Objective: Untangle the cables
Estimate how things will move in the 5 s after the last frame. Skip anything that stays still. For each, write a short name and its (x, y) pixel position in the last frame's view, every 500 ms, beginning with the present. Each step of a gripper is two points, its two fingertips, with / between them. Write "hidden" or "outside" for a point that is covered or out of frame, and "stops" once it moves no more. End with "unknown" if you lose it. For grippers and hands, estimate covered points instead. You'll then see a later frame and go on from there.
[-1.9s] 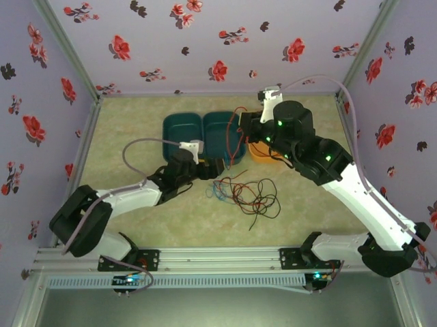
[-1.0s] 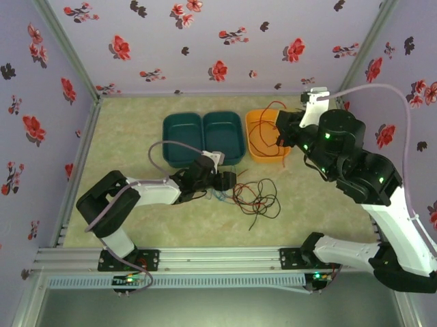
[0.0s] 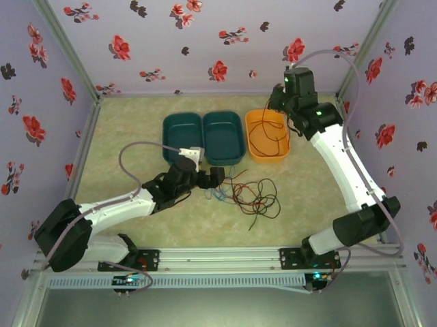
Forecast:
red cable: (275, 124) (271, 130) (268, 135) (268, 138) stops
robot's left gripper: (201, 168)/(222, 169) (198, 166)/(220, 168) (196, 167)/(218, 170) (198, 170)/(220, 173) (199, 170)/(221, 172) (200, 168)/(222, 171) (204, 164)/(227, 166) (207, 176)/(227, 177) (207, 187)/(215, 187) stops
robot's right gripper: (280, 94)/(280, 94) (276, 101)/(276, 101) (272, 111)/(272, 111) (271, 121)/(272, 121) (270, 140)/(271, 140) (269, 129)/(277, 131) (277, 138)/(286, 141) (261, 162)/(269, 164) (247, 177)/(253, 177) (240, 175)/(246, 175) (238, 182)/(247, 181)

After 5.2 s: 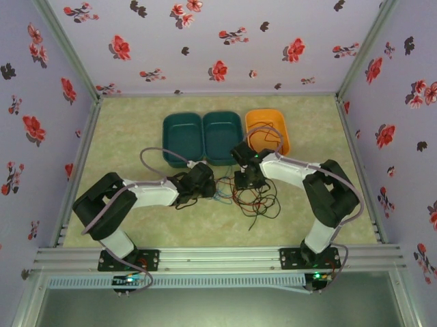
red cable: (247, 196) (247, 195) (246, 193) (244, 191) (241, 180) (238, 168) (235, 164) (231, 161) (229, 161) (230, 161) (240, 167)
short red cable: (230, 184) (230, 184) (230, 184) (229, 184) (228, 182) (226, 180) (224, 179) stops
black cable: (257, 200) (257, 200) (257, 200) (255, 200) (251, 203) (246, 205) stops
blue cable: (221, 191) (221, 191) (221, 191) (218, 193) (213, 196) (208, 198) (206, 199) stops
robot's left gripper: (206, 188)/(212, 187) (206, 188)/(212, 187) (206, 188)/(213, 187) (205, 190)/(211, 189) (194, 196)/(200, 195) (192, 196)/(198, 195) (187, 193)/(200, 191) (188, 172)/(204, 175) (212, 167)/(225, 176) (228, 170)/(232, 172) (218, 174)/(218, 175)
robot's right gripper: (240, 186)/(249, 185) (243, 191)/(254, 189) (238, 188)/(250, 185) (242, 187)/(244, 186) (234, 184)/(235, 183) (245, 162)/(245, 161) (245, 152)/(246, 152) (240, 151)/(240, 151) (236, 150)/(236, 150) (237, 151)/(237, 151) (271, 154)/(272, 154)

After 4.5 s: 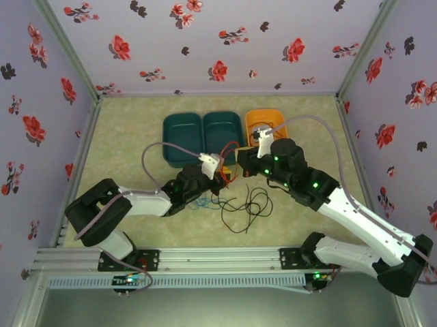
red cable: (230, 161) (240, 167) (236, 182) (226, 184) (225, 183) (225, 183) (225, 182) (225, 177) (229, 161) (230, 159) (231, 158)
short red cable: (223, 176) (224, 176) (218, 179) (214, 183) (213, 184) (210, 185) (207, 186) (204, 186) (205, 186) (208, 184) (211, 181)
robot's left gripper: (228, 170)/(231, 172) (218, 175)/(218, 175) (210, 175)/(210, 175) (209, 176)/(209, 176) (208, 171)/(209, 171) (206, 168)/(206, 169) (202, 171)/(203, 171) (199, 171)/(201, 172) (200, 174)/(206, 175) (210, 166)/(222, 171) (215, 164)/(224, 167)
robot's right gripper: (237, 151)/(237, 151) (271, 154)/(273, 154) (292, 164)/(295, 165) (279, 173)/(285, 175) (242, 178)/(249, 178) (231, 181)/(237, 179) (232, 182)/(237, 181) (235, 175)/(235, 175) (245, 159)/(245, 159) (249, 158)/(249, 158) (246, 156)/(246, 155)

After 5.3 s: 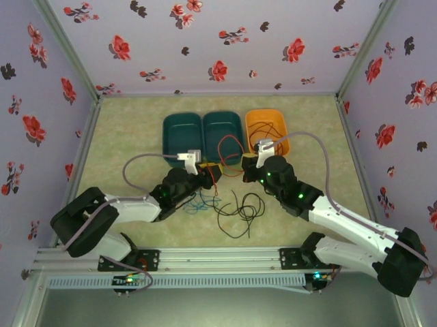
red cable: (232, 157) (239, 147) (247, 137) (262, 123) (263, 131) (264, 138) stops
short red cable: (212, 180) (218, 184) (225, 187) (221, 187) (219, 186) (217, 186) (215, 185) (212, 183) (208, 178) (205, 174) (204, 173)
robot's left gripper: (215, 165)/(222, 165) (226, 166)/(229, 166) (235, 172)/(237, 172) (230, 172)/(232, 172) (226, 171)/(229, 172) (224, 171)/(226, 172) (222, 171)/(225, 172) (217, 169)/(219, 170) (207, 163)/(211, 164) (200, 161)/(203, 161) (200, 161)/(203, 161)
robot's right gripper: (244, 156)/(245, 156) (245, 151)/(245, 151) (260, 137)/(260, 137) (275, 121)/(275, 121) (276, 124)/(277, 124) (275, 136)/(275, 136) (270, 141)/(278, 143) (268, 132)/(279, 135) (240, 157)/(251, 154) (213, 185)/(222, 177) (206, 187)/(214, 180)

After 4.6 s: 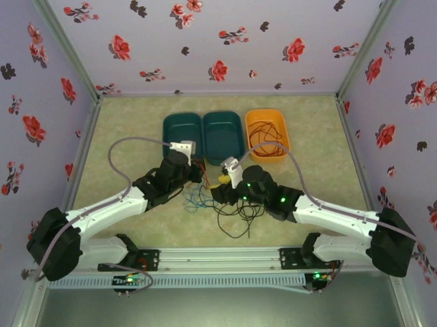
short red cable: (204, 174) (204, 173) (208, 163) (221, 142) (248, 121) (262, 119) (265, 128) (263, 133) (263, 136) stops
robot's left gripper: (200, 161)/(203, 161) (200, 161)/(203, 161) (199, 161)/(204, 161) (186, 160)/(208, 166) (186, 161)/(207, 167) (186, 161)/(208, 167) (187, 163)/(209, 169) (187, 164)/(209, 169) (187, 164)/(209, 169) (187, 166)/(209, 170) (183, 176)/(206, 178)
robot's right gripper: (211, 188)/(219, 180) (205, 185)/(212, 178) (210, 176)/(210, 176) (225, 151)/(226, 151) (250, 126)/(250, 126) (265, 115)/(265, 116) (270, 118)/(271, 118) (270, 135)/(270, 135) (269, 146)/(271, 147) (272, 137)/(280, 141) (266, 161)/(279, 163)

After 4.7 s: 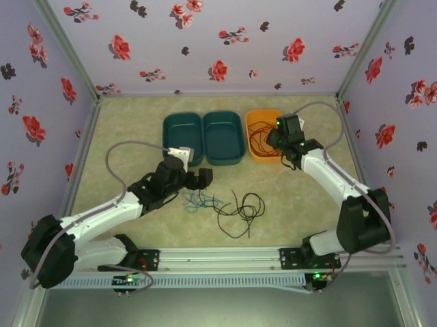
black cable: (238, 211) (238, 211) (238, 211) (238, 211) (234, 208) (229, 200) (226, 193) (226, 189) (224, 187) stops
robot's left gripper: (188, 167)/(210, 170) (182, 180)/(205, 182) (188, 185)/(209, 186) (188, 186)/(209, 185) (188, 188)/(204, 187) (188, 189)/(202, 188) (186, 187)/(200, 185) (180, 177)/(202, 174) (183, 162)/(204, 165) (199, 154)/(215, 159) (205, 156)/(209, 157)
robot's right gripper: (273, 137)/(284, 141) (266, 181)/(278, 183) (263, 204)/(270, 206) (263, 206)/(267, 207) (264, 205)/(265, 206) (249, 186)/(250, 186) (248, 171)/(249, 171) (243, 160)/(244, 160) (237, 154)/(237, 154) (231, 156)/(231, 156) (231, 152)/(231, 152)

